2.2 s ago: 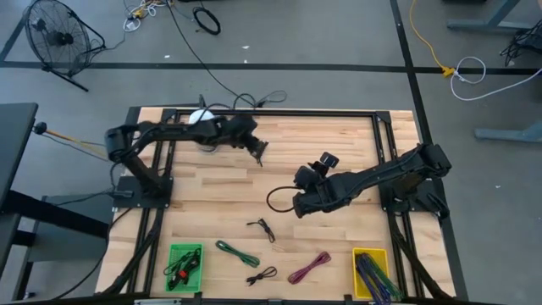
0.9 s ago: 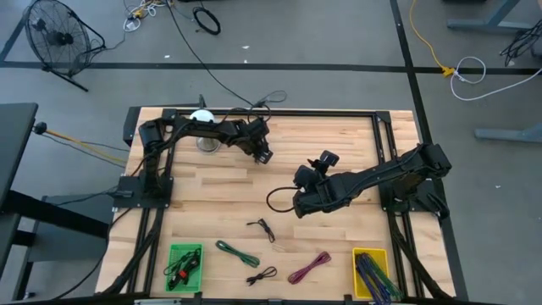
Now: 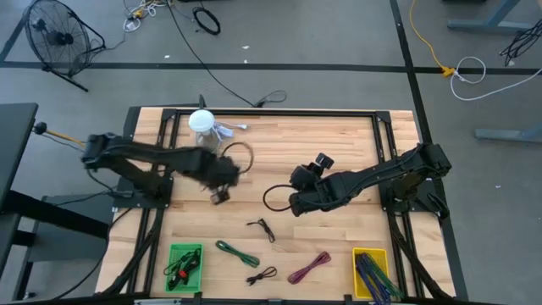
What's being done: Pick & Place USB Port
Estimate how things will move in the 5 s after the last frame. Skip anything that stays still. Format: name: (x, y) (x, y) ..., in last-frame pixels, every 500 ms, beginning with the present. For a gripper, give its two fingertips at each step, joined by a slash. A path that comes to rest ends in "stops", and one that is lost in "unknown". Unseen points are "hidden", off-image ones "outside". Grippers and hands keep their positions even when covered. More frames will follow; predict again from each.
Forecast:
small black USB cable: (211, 181) (185, 215) (173, 252) (181, 259) (183, 263) hidden hidden hidden (181, 266) stops
robot's left gripper: (218, 178)/(219, 179) (184, 216)/(185, 217) (171, 258)/(172, 259) (177, 267)/(178, 267) (176, 269)/(178, 270) (178, 270)/(180, 272) (186, 265)/(191, 271) (211, 259)/(211, 267) (229, 245)/(226, 253) (231, 245)/(229, 252) (232, 245)/(232, 247)
robot's right gripper: (297, 174)/(302, 166) (294, 177)/(300, 169) (293, 177)/(298, 169) (291, 171)/(297, 163) (291, 170)/(297, 162) (291, 170)/(297, 162) (291, 170)/(297, 162) (289, 170)/(295, 162) (289, 174)/(295, 166) stops

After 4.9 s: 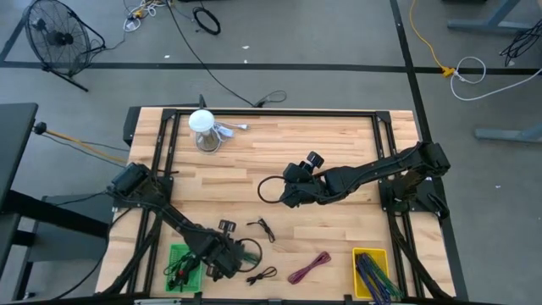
green bundled cable: (238, 253) (244, 229) (231, 202) (242, 209) (266, 208) (277, 200) (303, 191) (330, 220) (357, 251) (384, 282) hidden
robot's left gripper: (230, 247)/(230, 249) (235, 227)/(235, 227) (226, 199)/(226, 200) (241, 211)/(241, 211) (264, 210)/(264, 210) (265, 205)/(266, 206) (254, 206)/(255, 210) (241, 212)/(242, 216) (238, 211)/(239, 214) stops
robot's right gripper: (285, 175)/(291, 167) (282, 181)/(287, 173) (267, 208)/(269, 196) (268, 221)/(269, 208) (268, 213)/(270, 200) (274, 193)/(275, 192) (297, 185)/(297, 184) (335, 215)/(336, 215) (362, 237)/(362, 236) (379, 272)/(379, 271) (377, 286)/(378, 286)

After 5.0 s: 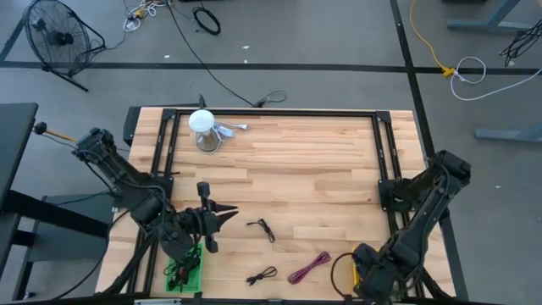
robot's right gripper: (377, 285)/(377, 284) (376, 273)/(377, 272) (377, 275)/(377, 275) (377, 274)/(377, 274) (378, 278)/(379, 277) (374, 271)/(376, 268) (371, 272)/(374, 268) (369, 273)/(374, 266) (355, 273)/(360, 266) (312, 270)/(314, 262) (306, 269)/(306, 260)

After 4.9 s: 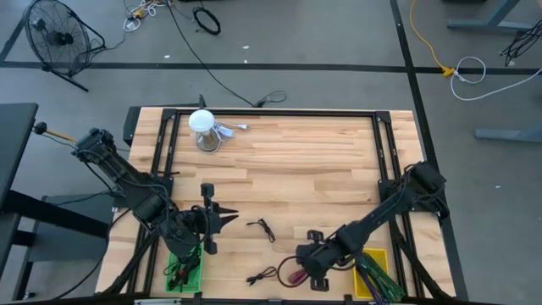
maroon bundled cable: (309, 268) (309, 268) (311, 267) (311, 264) (313, 255) (327, 250) hidden hidden hidden hidden hidden
robot's right gripper: (305, 271)/(304, 263) (311, 266)/(310, 257) (315, 268)/(315, 260) (317, 265)/(317, 257) (316, 262)/(317, 261) (329, 256)/(329, 256) (374, 261)/(374, 261) (399, 269)/(399, 269) (393, 273)/(393, 273) (389, 278)/(389, 278) (383, 277)/(387, 272)

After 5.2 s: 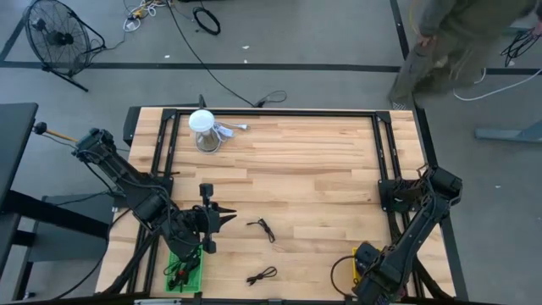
thin black USB cable: (264, 229) (264, 229) (264, 229) (264, 229) (264, 229) (264, 229) (264, 229) hidden hidden hidden (188, 255)
robot's left gripper: (236, 211)/(236, 215) (236, 211)/(236, 215) (237, 216)/(237, 220) (257, 233)/(256, 235) (265, 226)/(262, 234) (270, 220)/(267, 230) (270, 221)/(267, 231) (268, 222)/(268, 223) (234, 236)/(234, 237) (205, 248)/(205, 250) (182, 253)/(183, 254)
robot's right gripper: (385, 272)/(390, 266) (364, 260)/(368, 254) (314, 256)/(316, 250) (295, 256)/(296, 249) (293, 252)/(294, 245) (293, 252)/(293, 245) (293, 252)/(293, 245) (293, 252)/(293, 245) (293, 248)/(294, 241) (292, 243)/(292, 236) (289, 236)/(290, 229)

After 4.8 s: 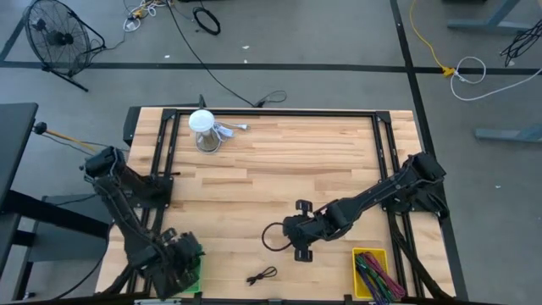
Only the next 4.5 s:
thin black USB cable: (190, 252) (185, 258) (185, 262) (185, 262) hidden hidden (181, 263) stops
robot's left gripper: (191, 258)/(192, 259) (179, 251)/(180, 252) (179, 257)/(180, 258) (178, 254)/(183, 260) (182, 244)/(186, 250) (221, 264)/(221, 272) (239, 263)/(238, 272) (246, 269)/(245, 277) (252, 272)/(252, 280) (251, 273)/(252, 281)

